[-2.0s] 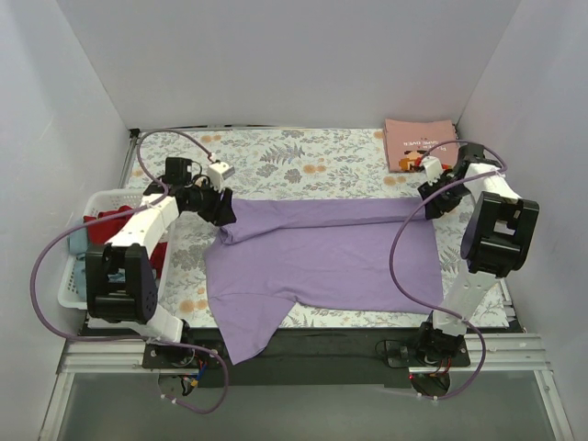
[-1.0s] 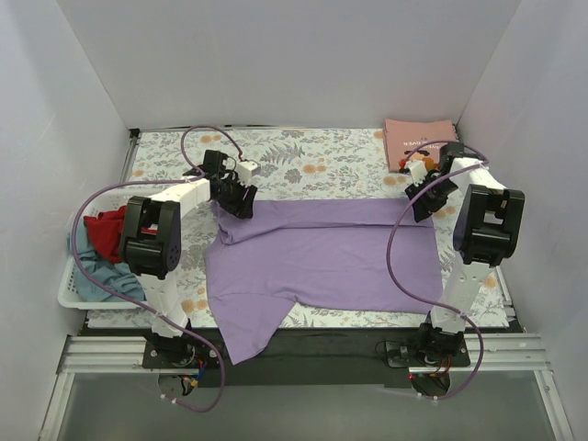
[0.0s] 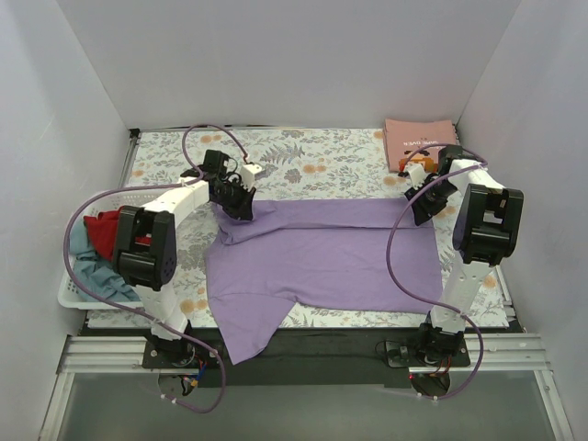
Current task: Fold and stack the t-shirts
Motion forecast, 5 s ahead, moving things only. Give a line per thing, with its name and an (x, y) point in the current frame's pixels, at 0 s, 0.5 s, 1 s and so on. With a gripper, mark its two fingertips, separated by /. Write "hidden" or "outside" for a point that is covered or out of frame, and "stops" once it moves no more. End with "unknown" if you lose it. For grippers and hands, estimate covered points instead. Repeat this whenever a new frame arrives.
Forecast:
robot's left gripper: (257, 221)/(257, 221) (264, 233)/(264, 233) (263, 276)/(271, 280) (251, 238)/(258, 237) (259, 244)/(267, 243) (264, 249)/(270, 250) (262, 251)/(262, 251) (250, 270)/(250, 270) stops
robot's right gripper: (416, 223)/(423, 218) (417, 223)/(424, 218) (417, 223)/(424, 217) (391, 211)/(396, 207) (321, 209)/(323, 207) (320, 223)/(322, 222) (323, 228)/(324, 227) (321, 226)/(323, 225) (278, 242)/(285, 232) (272, 243)/(283, 233) (269, 248)/(280, 240)

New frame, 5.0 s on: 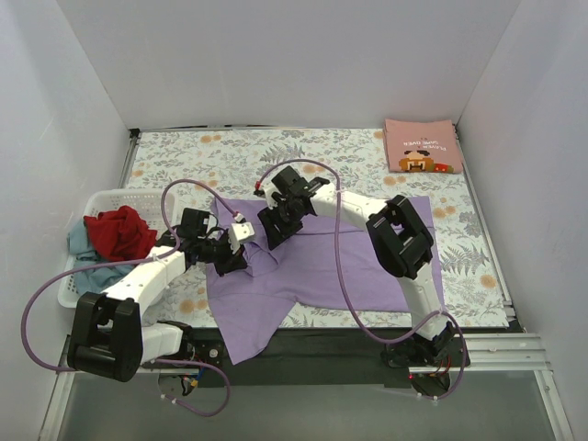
robot's left gripper: (250, 272)/(250, 272) (250, 274)/(250, 274) (250, 274)/(250, 274) (250, 274)/(250, 274) (250, 274)/(250, 274) (250, 274)/(250, 274) (251, 274)/(251, 274) (251, 274)/(251, 274) (248, 275)/(248, 275) (237, 292)/(240, 295) (249, 209)/(253, 208)
robot's right gripper: (269, 248)/(280, 239) (268, 252)/(277, 244) (266, 250)/(271, 245) (265, 251)/(272, 243) (269, 247)/(271, 245) (267, 250)/(272, 243) (266, 256)/(271, 248) (271, 252)/(273, 248) (282, 249)/(282, 249) (289, 271)/(299, 255) (353, 212)/(367, 202)

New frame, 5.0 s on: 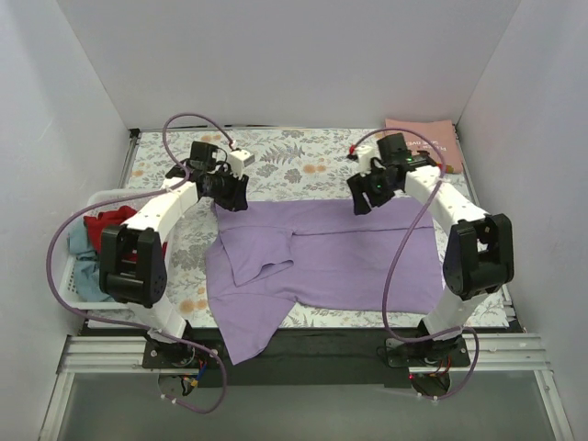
purple t-shirt: (314, 265) (314, 265) (314, 265) (315, 265) (315, 265) (313, 259) (312, 253) (312, 253) (314, 242) (314, 236) (314, 236)
robot's left gripper: (249, 209)/(253, 208) (238, 218)/(244, 216) (218, 199)/(231, 196) (220, 203)/(224, 202) (220, 204)/(230, 202) (222, 193)/(222, 193) (214, 188)/(221, 186) (236, 199)/(242, 197) (234, 211)/(238, 209) (227, 215)/(245, 210) (223, 259)/(240, 258)
robot's right gripper: (353, 212)/(368, 202) (404, 221)/(420, 216) (410, 234)/(426, 226) (414, 256)/(429, 249) (415, 255)/(431, 248) (416, 255)/(432, 247) (411, 228)/(429, 219) (409, 200)/(421, 196) (410, 196)/(422, 192) (411, 193)/(431, 180) (422, 283)/(431, 269)

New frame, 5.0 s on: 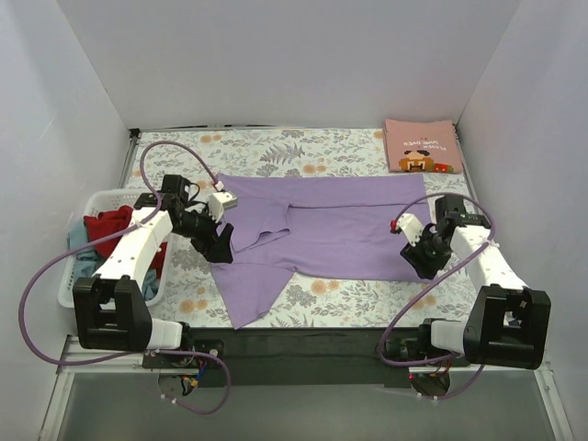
purple t-shirt: (314, 236) (314, 236) (314, 236) (316, 235) (319, 225) (321, 218) (322, 214) stops
robot's left gripper: (223, 258)/(240, 257) (221, 266)/(238, 265) (223, 296)/(234, 301) (231, 294)/(232, 294) (229, 257)/(229, 257) (233, 226)/(233, 226) (235, 216)/(235, 216) (236, 211)/(236, 211) stops
robot's right gripper: (419, 275)/(429, 261) (423, 284)/(430, 270) (428, 275)/(428, 275) (429, 275)/(429, 275) (435, 253)/(435, 253) (433, 235)/(433, 235) (431, 225)/(431, 225) (429, 220)/(429, 220) (429, 216)/(429, 216) (428, 216)/(428, 216) (425, 213)/(425, 213)

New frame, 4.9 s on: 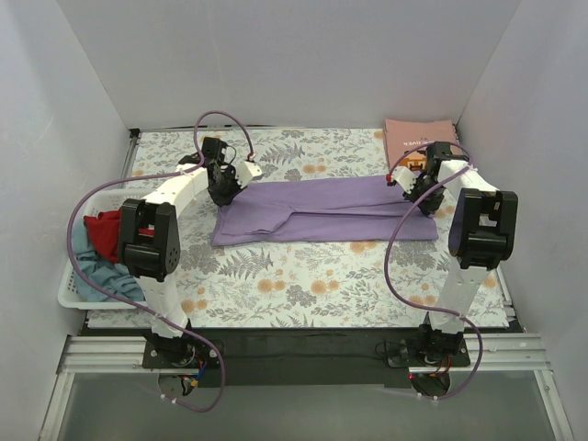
purple t-shirt: (323, 210) (323, 210) (323, 210) (323, 210) (323, 210) (323, 210) (323, 217) (324, 225) stops
robot's left gripper: (233, 209)/(233, 209) (221, 203)/(230, 204) (220, 236)/(233, 229) (221, 241)/(235, 232) (222, 245)/(236, 235) (227, 242)/(231, 239) (212, 238)/(212, 238) (210, 254)/(217, 251) (250, 247)/(264, 247) (265, 251)/(269, 252) (277, 232)/(277, 232)
robot's right gripper: (426, 213)/(426, 213) (427, 215)/(431, 208) (429, 225)/(438, 219) (429, 236)/(443, 233) (427, 234)/(438, 233) (433, 232)/(434, 231) (444, 238)/(444, 238) (440, 255)/(451, 252) (418, 226)/(426, 223) (416, 232)/(424, 229) (416, 232)/(424, 229)

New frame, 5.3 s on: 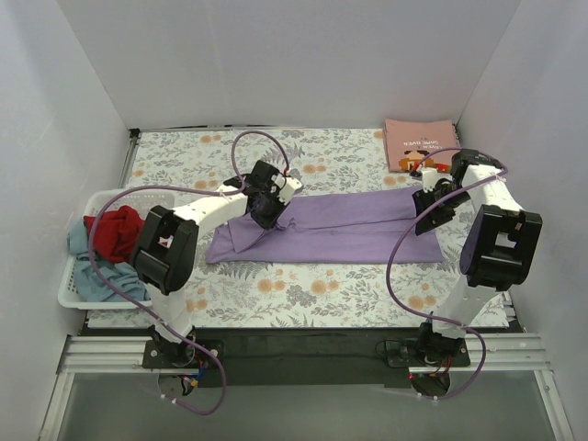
purple t-shirt: (324, 228) (324, 228) (324, 228) (324, 228) (324, 227) (324, 215) (325, 198) (319, 214) (305, 244) (308, 237) (311, 230)
robot's left gripper: (278, 230)/(279, 230) (286, 228)/(288, 228) (291, 222)/(295, 221) (282, 213)/(293, 210) (259, 251)/(264, 250) (253, 195)/(255, 194) (248, 173)/(256, 169) (246, 191)/(254, 185) (268, 195)/(275, 191) (297, 178)/(304, 176) (278, 163)/(299, 157)
robot's right gripper: (416, 233)/(424, 230) (415, 233)/(424, 230) (415, 234)/(423, 231) (414, 234)/(423, 231) (399, 228)/(404, 225) (393, 232)/(399, 229) (388, 238)/(392, 234) (347, 292)/(348, 288) (310, 274)/(311, 266) (338, 225)/(343, 220) (334, 186)/(343, 175)

